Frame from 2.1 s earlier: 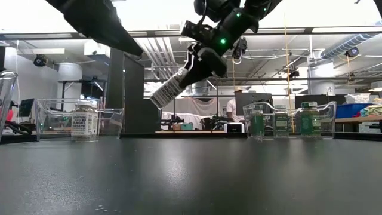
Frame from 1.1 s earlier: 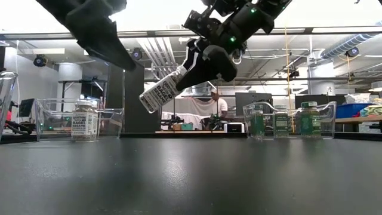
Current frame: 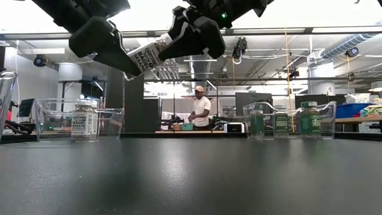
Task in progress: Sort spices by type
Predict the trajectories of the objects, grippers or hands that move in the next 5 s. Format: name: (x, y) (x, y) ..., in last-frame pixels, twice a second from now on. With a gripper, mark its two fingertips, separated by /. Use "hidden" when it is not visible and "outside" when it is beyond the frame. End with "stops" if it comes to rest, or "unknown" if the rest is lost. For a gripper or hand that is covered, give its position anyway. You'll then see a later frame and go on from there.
white-lidded bagel seasoning jar: (149, 56) hidden hidden hidden hidden hidden (171, 22) (200, 52) (196, 57) stops
left gripper: (141, 73)/(130, 79) outside outside outside outside outside (166, 13)/(159, 21) (168, 17)/(154, 20) (182, 32)/(169, 37) (191, 36)/(180, 41) (192, 36)/(181, 42)
right gripper: (159, 57)/(164, 45) outside outside outside outside outside (175, 22)/(179, 25) (195, 59)/(198, 52) (190, 65)/(194, 57) (189, 62)/(193, 54) (189, 62)/(193, 54)

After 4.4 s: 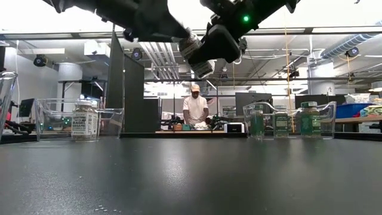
white-lidded bagel seasoning jar: (195, 55) (195, 55) (195, 55) (182, 54) (129, 70) (112, 81) (111, 87) (110, 96) (109, 102) (108, 107) (107, 110)
left gripper: (190, 36)/(180, 41) (192, 36)/(181, 42) (193, 36)/(181, 42) (182, 36)/(171, 40) (135, 57)/(126, 58) (118, 70)/(109, 68) (118, 76)/(109, 74) (117, 86)/(108, 83) (116, 92)/(106, 90) (115, 96)/(105, 94) (113, 100)/(104, 98)
right gripper: (189, 62)/(193, 54) (189, 62)/(193, 54) (189, 62)/(193, 54) (187, 56)/(192, 54) (202, 54)/(206, 55) (205, 60)/(209, 62) (204, 63)/(208, 65) (201, 59)/(206, 62) stops

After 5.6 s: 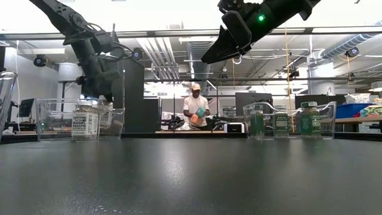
white-lidded bagel seasoning jar: (106, 112) (106, 119) (106, 120) (107, 121) (107, 121) (107, 121) (107, 121) (107, 121) (103, 122) stops
left gripper: (112, 102)/(103, 100) (111, 108)/(102, 106) (112, 108)/(101, 107) (113, 109)/(100, 107) (112, 108)/(98, 107) (109, 107)/(97, 106) (106, 107)/(98, 106) (104, 108)/(96, 107) stops

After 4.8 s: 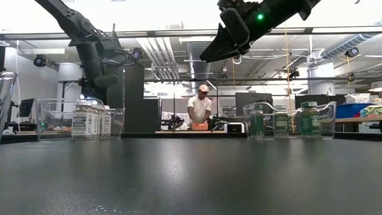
left gripper: (105, 108)/(95, 107) (101, 108)/(93, 107) (96, 104)/(89, 103) (95, 103)/(87, 102) (95, 103)/(87, 103) stops

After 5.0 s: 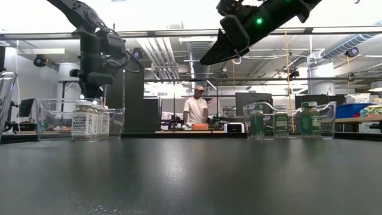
left gripper: (97, 105)/(88, 104) (99, 104)/(87, 103) (105, 96)/(97, 95) (136, 49)/(123, 47) outside outside outside outside outside outside outside
right gripper: (200, 62)/(204, 64) (200, 62)/(204, 64) (200, 62)/(204, 64) (199, 41)/(202, 45) (227, 16)/(229, 21) (255, 11)/(257, 14) outside outside outside outside outside

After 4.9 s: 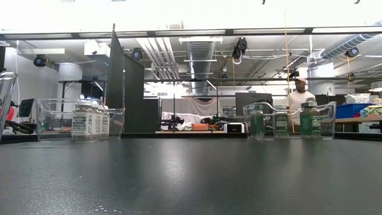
green black pepper tin: hidden (304, 31) (175, 8) (121, 8) (116, 25) (103, 10) (96, 3) (84, 1) (76, 1) hidden hidden
right gripper: outside (320, 10)/(314, 5) outside (134, 3)/(143, 8) (134, 12)/(143, 20) (123, 3)/(133, 6) outside (168, 12)/(173, 14) (186, 37)/(190, 40) (203, 23)/(210, 24) (258, 10)/(265, 12)

